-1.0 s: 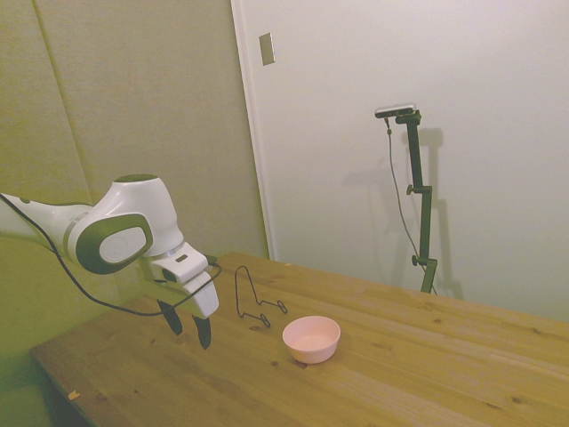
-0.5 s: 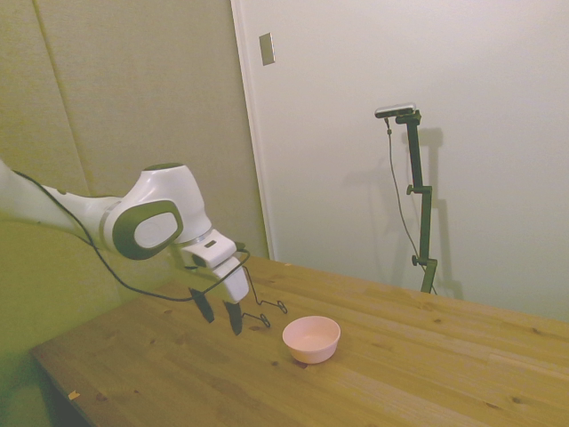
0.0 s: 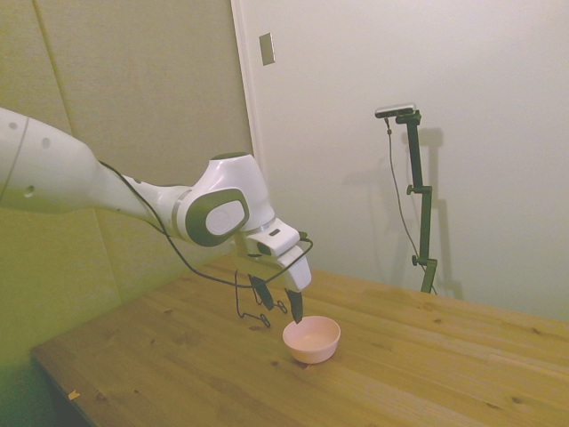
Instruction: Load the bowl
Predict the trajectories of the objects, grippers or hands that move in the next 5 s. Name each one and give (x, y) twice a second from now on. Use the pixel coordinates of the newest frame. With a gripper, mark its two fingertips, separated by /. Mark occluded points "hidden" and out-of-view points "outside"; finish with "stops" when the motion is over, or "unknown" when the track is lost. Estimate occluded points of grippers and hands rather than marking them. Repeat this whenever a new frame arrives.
pink bowl: (311, 339) (311, 339) (311, 339) (311, 339) (307, 331) (298, 312) (288, 293) (278, 280) (266, 274) (262, 277) (260, 285)
gripper: (296, 317)/(272, 305) (308, 324)/(284, 312) (310, 339)/(287, 326) (305, 339)/(288, 329) (300, 334)/(292, 329) (299, 320)/(298, 319) (276, 284)/(276, 284) (261, 257)/(261, 257) (245, 256)/(245, 256) (249, 257)/(249, 257) (248, 266)/(248, 266)

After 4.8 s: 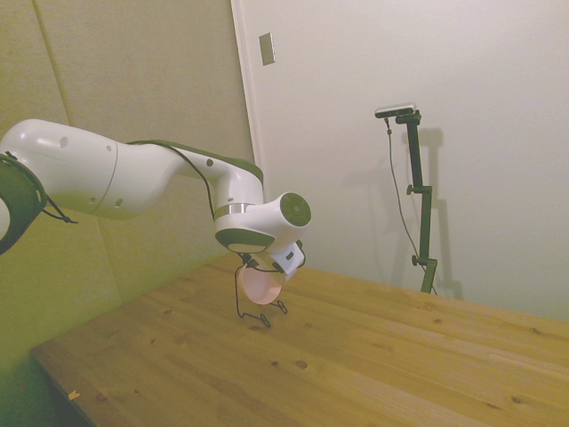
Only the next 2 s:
pink bowl: (261, 283) (259, 288) (258, 293) stops
gripper: (248, 263)/(248, 263) (247, 269)/(247, 269) (247, 273)/(247, 273) (247, 275)/(246, 274) (251, 278)/(242, 267)

